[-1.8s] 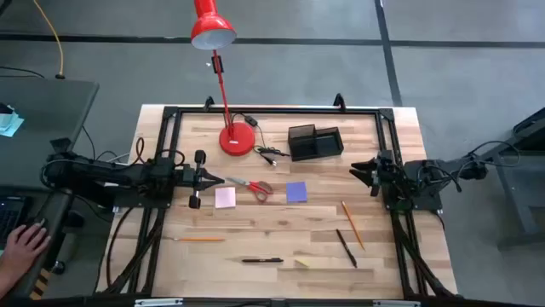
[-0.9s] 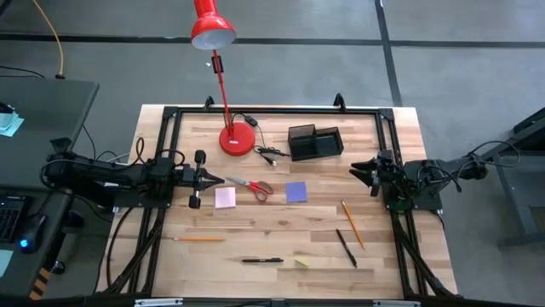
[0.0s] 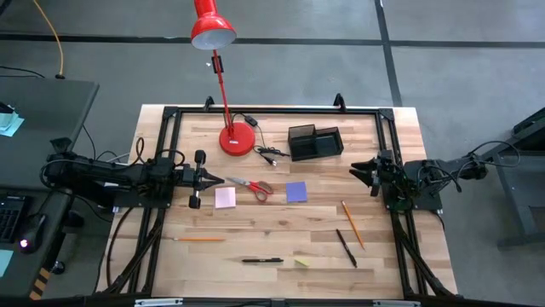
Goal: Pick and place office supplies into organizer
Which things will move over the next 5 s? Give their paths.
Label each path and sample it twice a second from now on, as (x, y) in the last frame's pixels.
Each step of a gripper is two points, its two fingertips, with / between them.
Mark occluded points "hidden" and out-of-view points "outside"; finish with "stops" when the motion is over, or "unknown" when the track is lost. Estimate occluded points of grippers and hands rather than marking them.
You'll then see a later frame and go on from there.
robot's left gripper: (225, 182)/(225, 182) (225, 182)/(225, 182) (224, 181)/(224, 181) (222, 170)/(222, 171) (222, 162)/(222, 162) (222, 158)/(222, 158) (223, 160)/(223, 160) (224, 164)/(224, 164) (225, 169)/(225, 169) (225, 170)/(225, 170) (225, 177)/(225, 177)
robot's right gripper: (349, 170)/(350, 165) (349, 170)/(350, 165) (349, 170)/(351, 164) (357, 148)/(357, 150) (355, 149)/(355, 151) (340, 175)/(341, 174) (329, 202)/(329, 202) (310, 239)/(313, 236) (301, 262)/(308, 251) (296, 265)/(303, 256) (299, 266)/(306, 258)

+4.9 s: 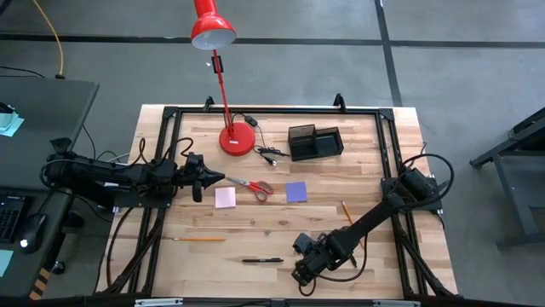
robot's left gripper: (225, 177)/(225, 177) (225, 177)/(225, 177) (225, 177)/(225, 177) (225, 177)/(225, 177) (225, 178)/(225, 178) (225, 181)/(225, 181) (225, 183)/(225, 183) (223, 192)/(223, 192) stops
robot's right gripper: (299, 268)/(306, 258) (298, 263)/(305, 254) (299, 264)/(306, 255) (303, 261)/(308, 255) (296, 255)/(297, 254) (290, 226)/(290, 225) (292, 188)/(292, 188) (302, 172)/(302, 172) (306, 153)/(306, 153) stops

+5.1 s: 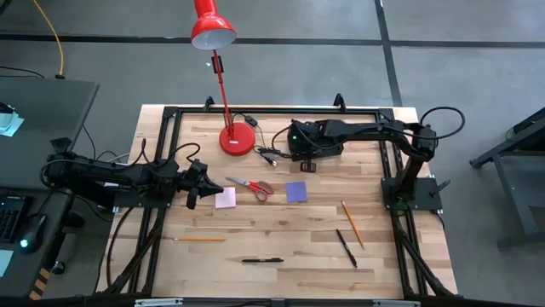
robot's left gripper: (223, 191)/(223, 191) (223, 191)/(223, 191) (223, 191)/(223, 191) (223, 191)/(223, 191) (223, 191)/(223, 191) (224, 191)/(224, 191) (223, 192)/(223, 192) (224, 186)/(222, 193) (225, 183)/(223, 190) (225, 184)/(223, 191) (233, 187)/(231, 195)
robot's right gripper: (302, 152)/(302, 152) (301, 152)/(301, 151) (300, 153)/(300, 151) (301, 151)/(301, 149) (299, 155)/(300, 153) (295, 169)/(297, 167) (293, 189)/(295, 186) (290, 199)/(292, 196) (265, 195)/(266, 191) (318, 176)/(318, 173) (342, 165)/(342, 163)

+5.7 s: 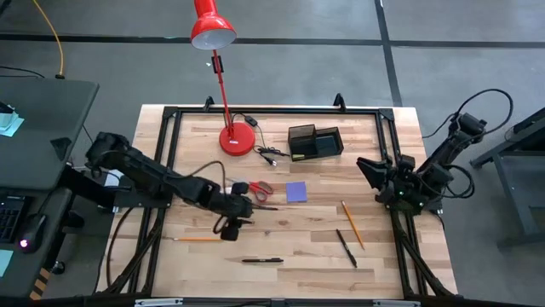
robot's left gripper: (253, 213)/(251, 221) (253, 214)/(252, 223) (253, 218)/(252, 227) (253, 218)/(252, 226) (252, 218)/(252, 226) (254, 220)/(254, 222) (261, 213)/(261, 213) (294, 178)/(294, 178) (297, 155)/(297, 155) (308, 152)/(308, 152) (303, 151)/(303, 151)

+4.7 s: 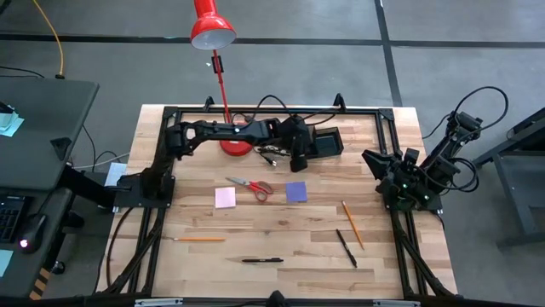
robot's left gripper: (308, 150)/(308, 150) (303, 149)/(303, 149) (302, 144)/(303, 148) (305, 154)/(306, 158) (309, 155)/(310, 159) (266, 150)/(267, 153) (241, 164)/(241, 167) (217, 162)/(217, 166) (215, 171)/(214, 175) stops
robot's right gripper: (363, 154)/(364, 152) (363, 155)/(364, 152) (363, 154)/(364, 152) (363, 158)/(365, 156) (364, 164)/(365, 161) (359, 173)/(360, 170) (337, 190)/(338, 186) (294, 212)/(297, 205) (278, 230)/(281, 222) (272, 231)/(274, 220) (269, 234)/(271, 224)

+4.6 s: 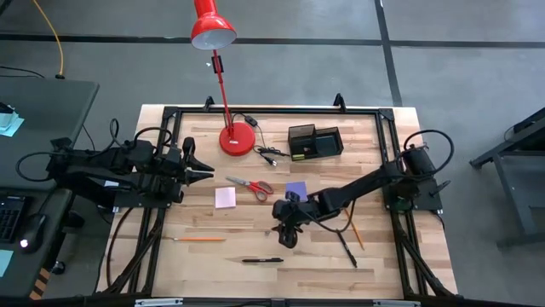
robot's right gripper: (271, 229)/(273, 219) (268, 235)/(270, 225) (260, 239)/(262, 229) (265, 239)/(267, 229) (269, 233)/(269, 233) (267, 229)/(267, 228) (276, 196)/(276, 196) (290, 166)/(290, 166) (303, 155)/(303, 155) (303, 156)/(303, 156) (303, 152)/(304, 151)

